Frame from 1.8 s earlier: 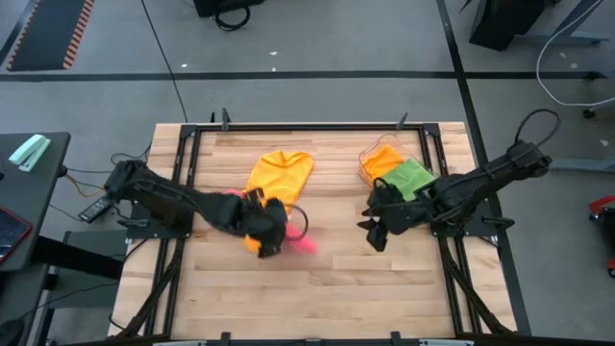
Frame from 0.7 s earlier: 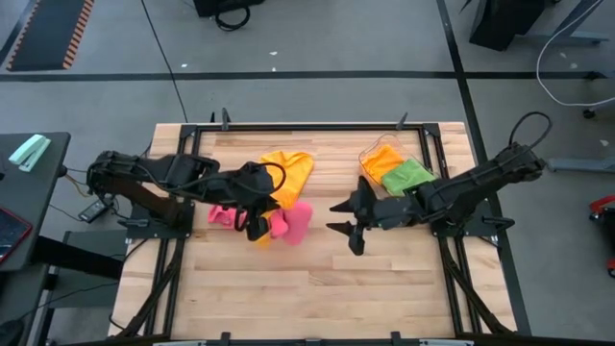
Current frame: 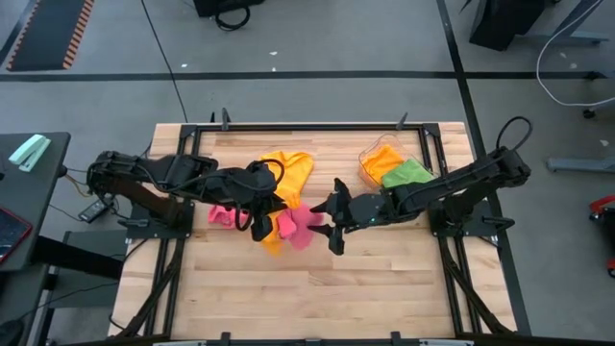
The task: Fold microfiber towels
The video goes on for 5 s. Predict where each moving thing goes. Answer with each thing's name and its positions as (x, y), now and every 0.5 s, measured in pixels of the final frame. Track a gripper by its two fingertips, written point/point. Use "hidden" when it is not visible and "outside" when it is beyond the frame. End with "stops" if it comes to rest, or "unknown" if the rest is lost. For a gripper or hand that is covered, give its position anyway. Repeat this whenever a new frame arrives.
pink microfiber towel: (299, 226) (298, 229) (318, 242) (307, 216) (296, 189) (314, 217) stops
orange microfiber towel: (275, 230) (275, 230) (275, 223) (268, 245) (260, 267) (283, 250) (287, 244) (294, 232) (300, 226) (303, 223) (305, 225)
robot's left gripper: (289, 205)/(289, 207) (288, 204)/(289, 207) (287, 206)/(287, 207) (267, 247)/(267, 248) (269, 252)/(269, 253) (287, 238)/(287, 239) (293, 227)/(293, 228) (296, 214)/(297, 215) (304, 206)/(305, 207) (309, 203)/(310, 204) (310, 208)/(310, 209)
robot's right gripper: (308, 226)/(310, 210) (306, 223)/(307, 222) (328, 237)/(328, 236) (317, 175)/(318, 174) (302, 173)/(303, 170) (316, 187)/(319, 176) (316, 213)/(315, 200) (322, 222)/(325, 208) (320, 216)/(324, 203) (332, 200)/(339, 188) (336, 207)/(339, 199)

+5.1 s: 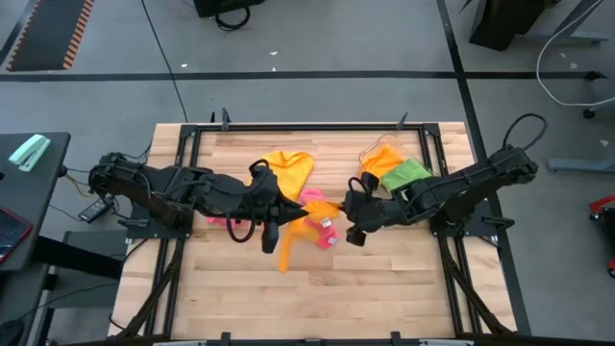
pink microfiber towel: (316, 218) (316, 217) (314, 215) (314, 213) (314, 210) stops
orange microfiber towel: (306, 225) (327, 244) (362, 276) (358, 264) (357, 259) (357, 259) (357, 258) (355, 264) (353, 271) stops
robot's left gripper: (310, 210)/(310, 212) (326, 246)/(326, 247) (341, 255)/(341, 256) (326, 224)/(328, 232) (312, 194)/(314, 205) (315, 203)/(315, 209) (339, 255)/(339, 262) (325, 277)/(325, 281) (334, 271)/(334, 274) (351, 231)/(352, 237) (356, 236)/(356, 243)
robot's right gripper: (339, 208)/(339, 205) (376, 246)/(376, 246) (399, 254)/(399, 254) (389, 239)/(389, 238) (388, 239)/(388, 239) (388, 229)/(388, 228) (395, 228)/(399, 218) (373, 257)/(377, 245) (378, 268)/(381, 258) stops

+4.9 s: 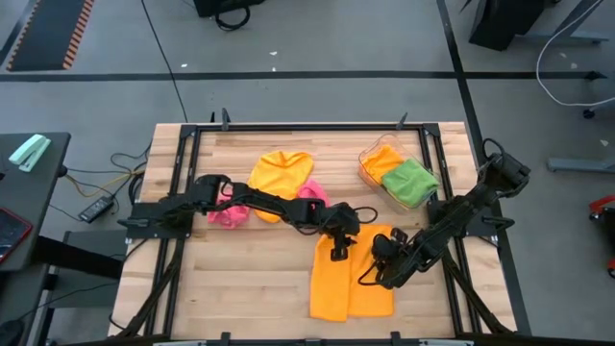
robot's left gripper: (356, 236)/(356, 244) (354, 229)/(355, 237) (359, 229)/(359, 236) (355, 232)/(355, 242) (354, 232)/(354, 238) (357, 232)/(357, 234) (350, 231)/(350, 234) (350, 224)/(351, 227) (352, 224)/(352, 226) (352, 218)/(353, 232) (349, 236)/(351, 248)

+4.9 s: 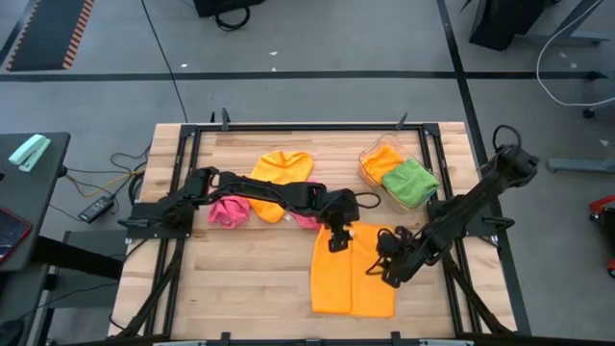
wire basket: (398, 174) (398, 172) (398, 171) (398, 170) (399, 165) (397, 156) stops
folded green towel: (409, 183) (409, 181) (409, 180) (409, 179) (410, 174) (408, 161) stops
folded orange towel: (382, 164) (383, 163) (383, 161) (383, 161) (382, 157) (380, 147) stops
robot's left gripper: (350, 227)/(351, 240) (345, 260)/(346, 270) (340, 269)/(341, 277) (340, 261)/(341, 267) (339, 260)/(339, 267) (338, 261)/(339, 267) (337, 263)/(338, 269) (336, 263)/(337, 269) (336, 263)/(337, 268) (336, 263)/(337, 268) (332, 273)/(332, 278)
robot's right gripper: (379, 265)/(382, 256) (395, 232)/(402, 225) (389, 229)/(395, 222) (384, 235)/(389, 228) (378, 230)/(379, 225) (377, 223)/(378, 219) (386, 235)/(390, 227) (391, 232)/(397, 224) (388, 230)/(393, 221) (394, 227)/(395, 225) (398, 234)/(398, 233)

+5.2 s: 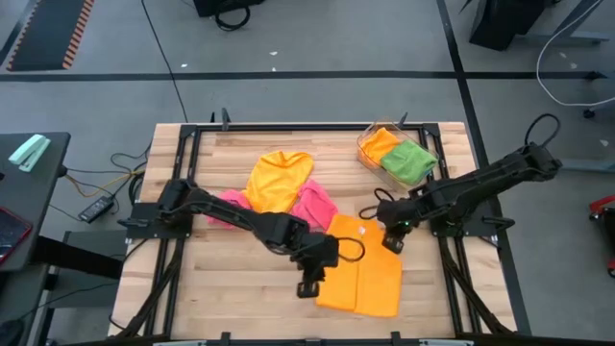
orange microfiber towel: (360, 265) (353, 265) (347, 264) stops
robot's left gripper: (324, 279)/(323, 283) (307, 288)/(307, 288) (289, 284)/(289, 285) (295, 283)/(295, 285) (298, 285)/(297, 285) (299, 285)/(299, 286) (304, 273)/(304, 275) stops
robot's right gripper: (386, 236)/(387, 236) (363, 232)/(364, 232) (345, 225)/(345, 225) (341, 221)/(341, 221) (335, 216)/(340, 214) (335, 220)/(340, 214) (356, 286)/(353, 274) (348, 317)/(342, 305) (348, 302)/(341, 293) (349, 303)/(344, 298) (347, 302)/(347, 301)

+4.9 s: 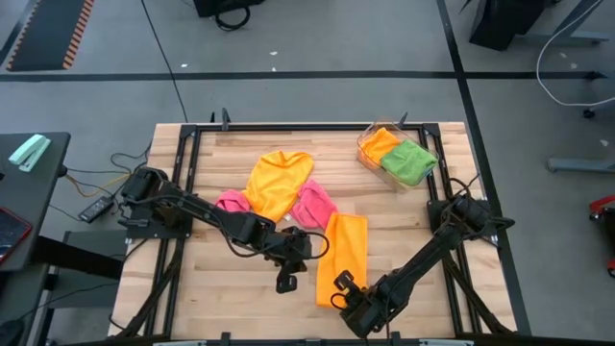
robot's left gripper: (306, 270)/(306, 271) (322, 299)/(322, 301) (333, 297)/(333, 298) (327, 292)/(327, 296) (341, 305)/(342, 314) (348, 297)/(351, 305) (347, 295)/(351, 303) (347, 295)/(352, 304) (346, 292)/(351, 301) (347, 290)/(352, 300) (349, 293)/(350, 294)

